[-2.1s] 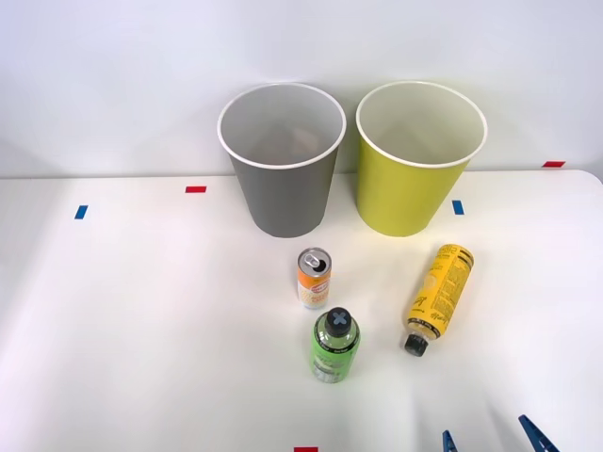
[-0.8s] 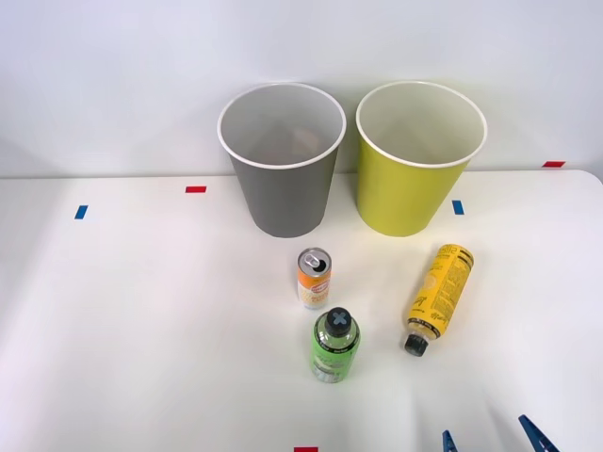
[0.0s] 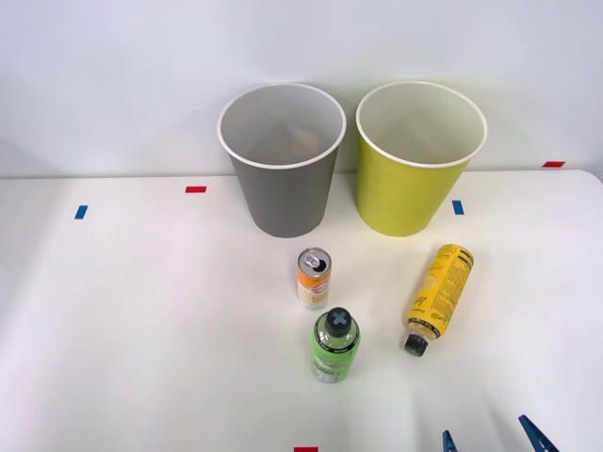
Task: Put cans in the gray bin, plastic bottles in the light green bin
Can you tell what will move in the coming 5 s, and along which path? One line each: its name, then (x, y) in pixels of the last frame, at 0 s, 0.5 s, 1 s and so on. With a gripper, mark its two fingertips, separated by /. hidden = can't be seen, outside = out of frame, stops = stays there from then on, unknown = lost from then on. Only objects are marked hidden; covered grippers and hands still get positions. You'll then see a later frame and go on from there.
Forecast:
robot's right gripper: (450, 436)/(521, 422) (450, 436)/(521, 422) (445, 444)/(515, 431) (456, 413)/(529, 401) (466, 361)/(538, 359) (475, 311)/(538, 332) (476, 284)/(525, 328) (452, 263)/(498, 306) (438, 259)/(485, 301) (426, 254)/(470, 294) (427, 252)/(471, 292)

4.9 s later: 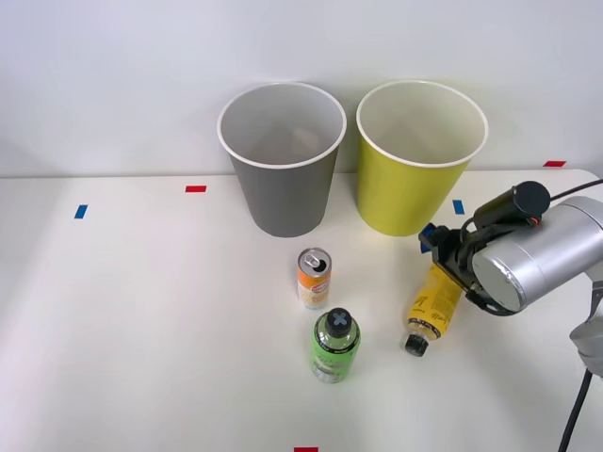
yellow-labeled plastic bottle: (439, 296) (439, 296) (439, 296) (449, 292) (459, 289) (477, 288) (502, 267) (486, 198) (477, 125) (468, 67) (444, 46)
robot's right gripper: (427, 252)/(471, 292) (428, 254)/(472, 292) (427, 261)/(472, 297) (434, 265)/(458, 283) (438, 258)/(448, 263) (463, 251)/(477, 251) (479, 221)/(494, 220) (468, 146)/(484, 144) (466, 67)/(482, 67) outside outside

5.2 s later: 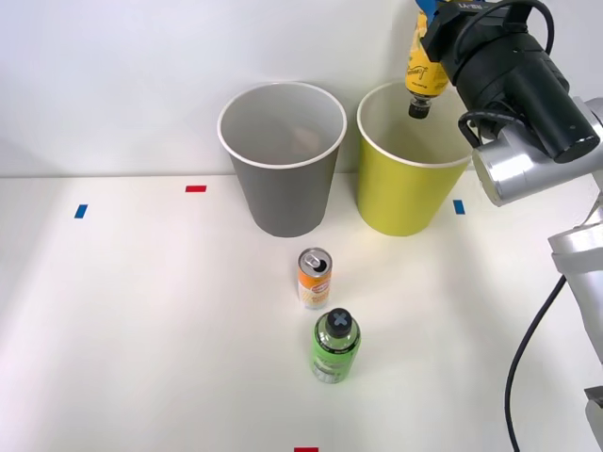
yellow-labeled plastic bottle: (431, 42) (413, 89) (397, 132) (392, 147) (396, 145) (402, 144) (409, 145) (418, 149) (426, 153) (433, 158) (434, 166)
robot's right gripper: outside outside (404, 3)/(467, 2) (434, 93)/(492, 86) (490, 179)/(550, 172) (502, 267)/(573, 261) (498, 326)/(576, 327) (501, 359)/(576, 364) (487, 366)/(560, 368) (474, 408)/(548, 406) (473, 441)/(548, 437)

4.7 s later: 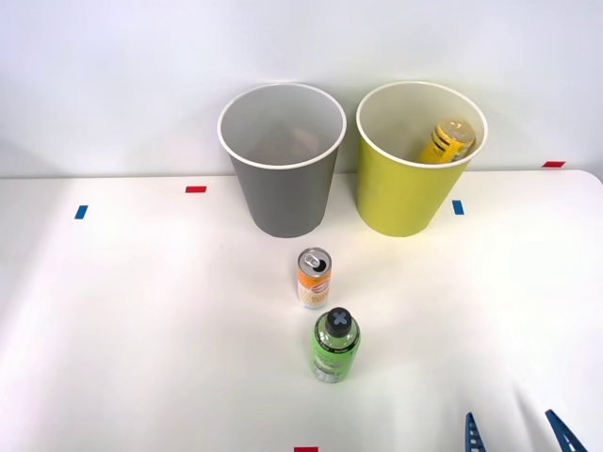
yellow-labeled plastic bottle: (435, 161) (433, 168) (426, 175) (411, 178) (396, 172) (390, 164) (388, 156) (388, 156) (391, 165) stops
robot's right gripper: (474, 420)/(547, 417) (473, 443)/(548, 439) stops

